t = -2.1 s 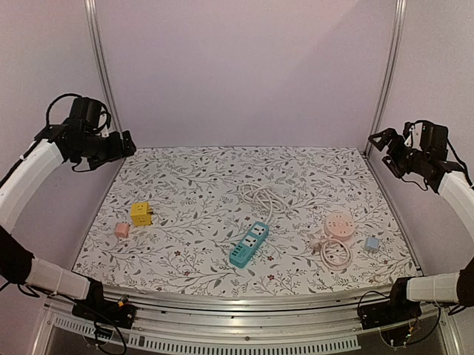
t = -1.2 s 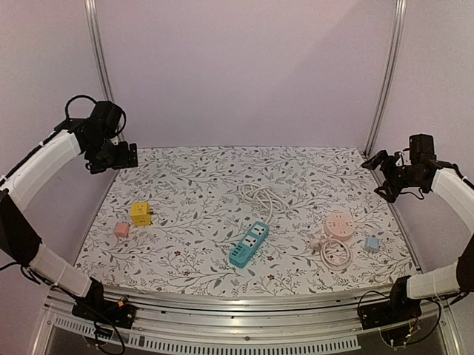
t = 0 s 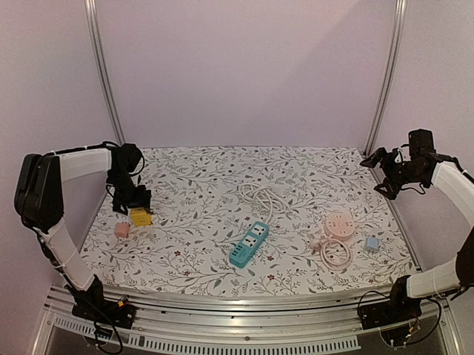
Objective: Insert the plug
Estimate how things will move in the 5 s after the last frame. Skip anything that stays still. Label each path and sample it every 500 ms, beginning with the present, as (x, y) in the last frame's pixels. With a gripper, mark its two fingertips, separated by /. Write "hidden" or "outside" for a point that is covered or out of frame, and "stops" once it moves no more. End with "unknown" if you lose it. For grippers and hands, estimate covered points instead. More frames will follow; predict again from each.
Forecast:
yellow cube socket adapter: (141, 214) (142, 213) (151, 207) (178, 194) (202, 195) (224, 197) (238, 194) (245, 192) stops
robot's left gripper: (127, 214)/(149, 212) (131, 213)/(147, 211) (138, 207)/(153, 205) (165, 192)/(178, 192) (189, 197)/(201, 198) (211, 197)/(222, 203) (224, 188)/(235, 200) (231, 186)/(242, 200) (231, 190)/(241, 203) (232, 189)/(243, 202) (226, 183)/(246, 204)
robot's right gripper: (362, 163)/(375, 187) (362, 163)/(375, 187) (357, 158)/(369, 182) (316, 160)/(332, 180) (273, 169)/(291, 184) (245, 180)/(264, 195) (241, 181)/(259, 198) (238, 186)/(255, 202) (236, 193)/(252, 207) stops

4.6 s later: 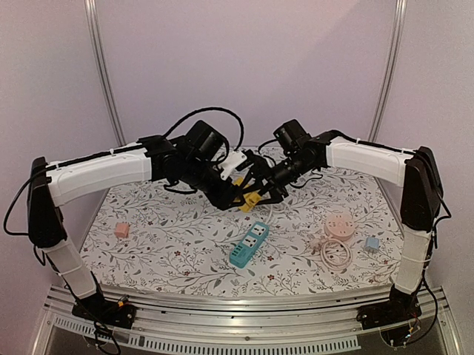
yellow cube socket adapter: (247, 195) (246, 191) (250, 184) (255, 178) (254, 183) (254, 188) (255, 189) (254, 191) (251, 192) stops
robot's left gripper: (232, 189)/(243, 202) (219, 178)/(240, 201) (204, 164)/(219, 183) (216, 167)/(223, 185) (229, 161)/(234, 182) (244, 170)/(244, 193) (247, 172)/(250, 195) (248, 179)/(249, 201) (247, 179)/(249, 203) (249, 181)/(251, 201) (247, 180)/(250, 198)
robot's right gripper: (238, 194)/(250, 204) (237, 195)/(250, 204) (247, 187)/(256, 189) (256, 184)/(258, 176) (257, 192)/(256, 181) (257, 201)/(255, 185) (257, 202)/(255, 186) (256, 203)/(253, 186) (253, 205)/(251, 188) (252, 206)/(250, 190) (250, 204)/(250, 186)

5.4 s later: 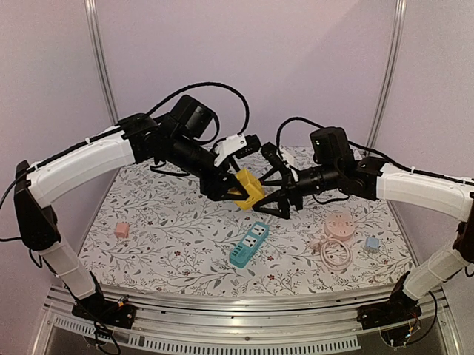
yellow cube socket adapter: (246, 189) (236, 176) (233, 174) (237, 195) (249, 219) (247, 227) (245, 226) (246, 229) stops
robot's left gripper: (243, 179)/(247, 197) (227, 167)/(239, 181) (221, 175)/(238, 180) (232, 193)/(248, 197) (243, 216)/(258, 219) (239, 224)/(255, 226) (238, 224)/(254, 225) (237, 225)/(253, 227) (239, 225)/(255, 228) (239, 227)/(254, 230) (240, 228)/(256, 232)
robot's right gripper: (253, 209)/(258, 183) (271, 178)/(287, 167) (291, 171)/(309, 174) (298, 184)/(316, 185) (303, 194)/(322, 195) (303, 197)/(323, 198) (304, 197)/(324, 198) (305, 200)/(325, 202) stops

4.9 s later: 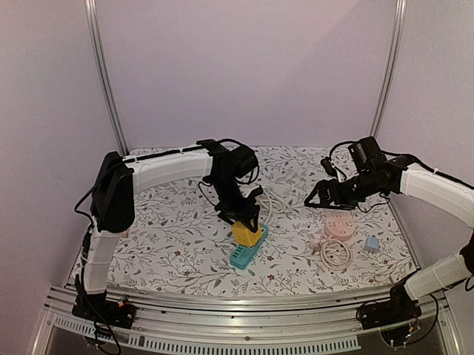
yellow cube socket adapter: (247, 231) (249, 233) (251, 235) (252, 236) (252, 237) (247, 235) (247, 234) (247, 233) (246, 232) (243, 234) (236, 247)
teal power strip: (249, 246) (250, 246) (250, 246) (250, 246) (250, 245) (246, 242) (245, 241) (245, 241) (244, 240) (242, 241) (235, 252)
robot's left gripper: (240, 228)/(255, 231) (241, 228)/(257, 234) (243, 230)/(260, 237) (243, 230)/(261, 238) (244, 229)/(261, 239) (239, 226)/(256, 237) (237, 226)/(253, 237) (237, 227)/(252, 238) (237, 226)/(251, 238) (232, 227)/(246, 238) (230, 240)/(240, 254)

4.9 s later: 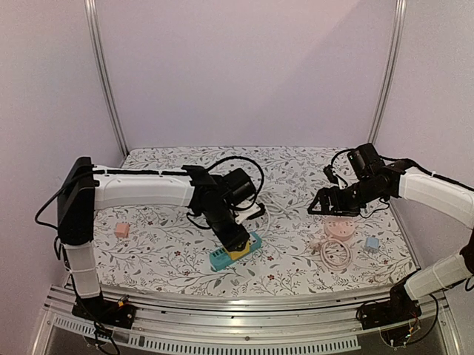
yellow cube socket adapter: (236, 246) (233, 257) (227, 263) stops
teal power strip: (236, 251) (233, 260) (227, 265) (227, 266) (225, 270) stops
robot's left gripper: (229, 239)/(240, 253) (227, 247)/(236, 263) (224, 253)/(230, 272) (223, 253)/(229, 272) (211, 252)/(221, 282) (207, 206)/(226, 237) (159, 192)/(188, 211) (127, 210)/(155, 219) (113, 222)/(138, 224) (112, 228)/(134, 229) (114, 229)/(130, 229)

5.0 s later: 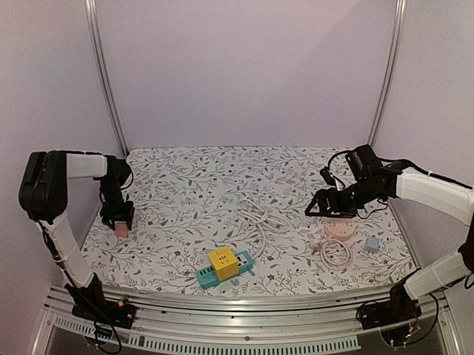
small pink plug: (121, 230) (129, 225) (159, 209) (213, 186) (263, 172) (282, 158) (292, 169) (295, 174) (297, 174) (298, 172) (299, 170)
robot's left gripper: (115, 229)/(130, 229) (122, 227)/(133, 226) (154, 209)/(165, 205) (216, 182)/(224, 173) (262, 176)/(266, 163) (282, 163)/(284, 149) (292, 176)/(293, 161) (295, 181)/(297, 167) (296, 180)/(298, 166) (298, 176)/(300, 161) (300, 177)/(302, 162)
robot's right gripper: (306, 213)/(327, 215) (307, 213)/(327, 215) (306, 211)/(327, 214) (306, 186)/(325, 192) (317, 149)/(335, 157) (313, 155)/(331, 159) (307, 169)/(322, 166) (300, 169)/(319, 166) (294, 174)/(314, 172) (294, 173)/(310, 171) (295, 172)/(307, 170)

